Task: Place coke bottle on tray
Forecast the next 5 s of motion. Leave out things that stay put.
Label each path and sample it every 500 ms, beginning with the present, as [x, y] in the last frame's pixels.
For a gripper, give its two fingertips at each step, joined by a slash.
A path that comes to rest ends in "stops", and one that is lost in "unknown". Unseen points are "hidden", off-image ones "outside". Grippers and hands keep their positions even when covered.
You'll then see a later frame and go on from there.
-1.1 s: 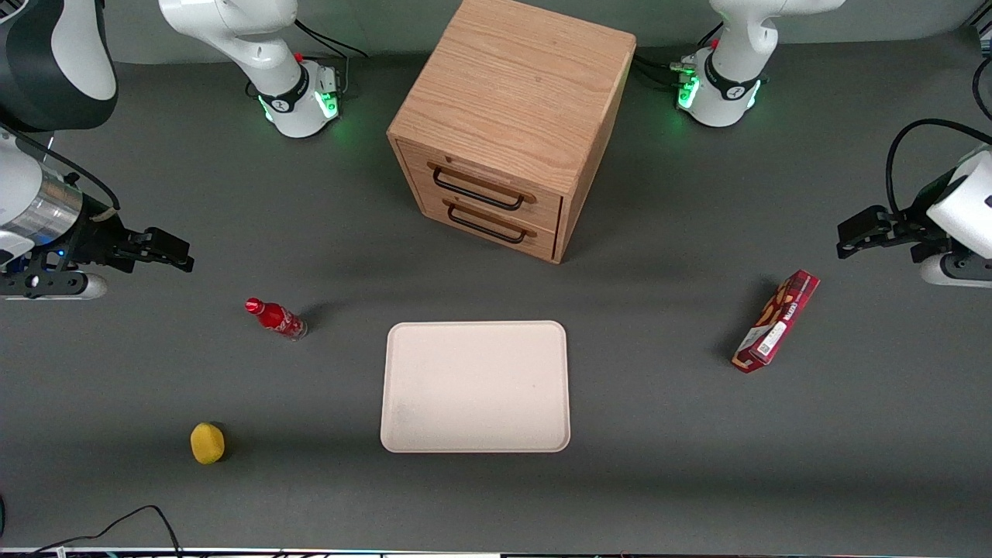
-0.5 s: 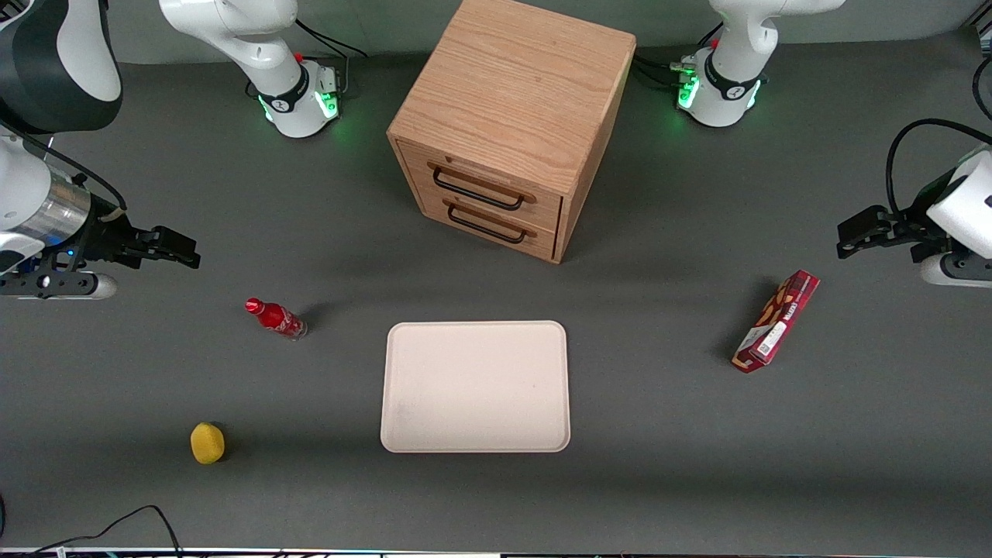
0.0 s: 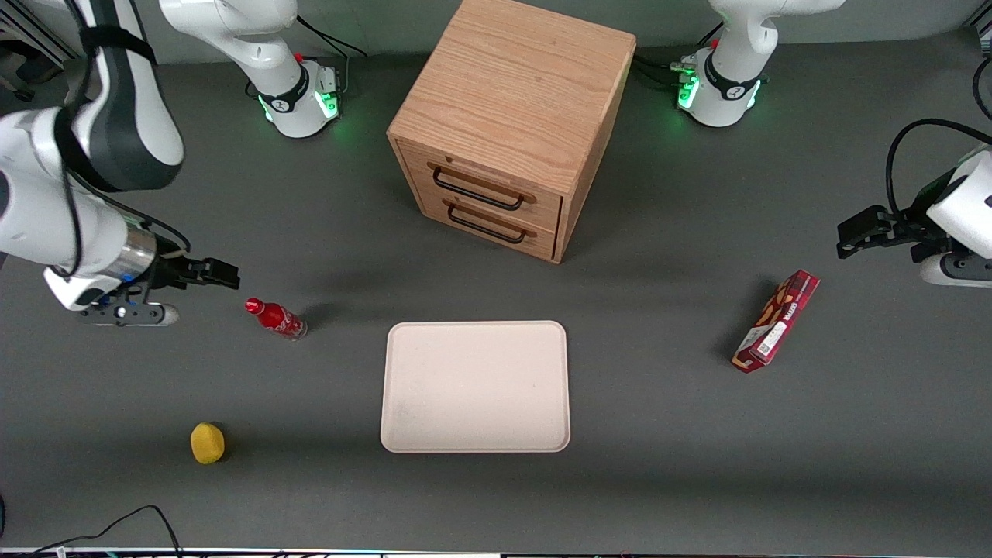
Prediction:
red coke bottle: [277, 318] [277, 318] [278, 318] [267, 308] [207, 270] [268, 311] [377, 383] [403, 422] stops
gripper: [187, 283]/[235, 283] [223, 304]/[266, 304] [246, 305]/[268, 304] [244, 293]/[259, 293] [151, 239]/[170, 238] [229, 291]/[248, 292] [364, 373]/[382, 373] [384, 406]/[401, 406] [380, 405]/[402, 405] [306, 362]/[360, 366] [184, 267]/[240, 274]

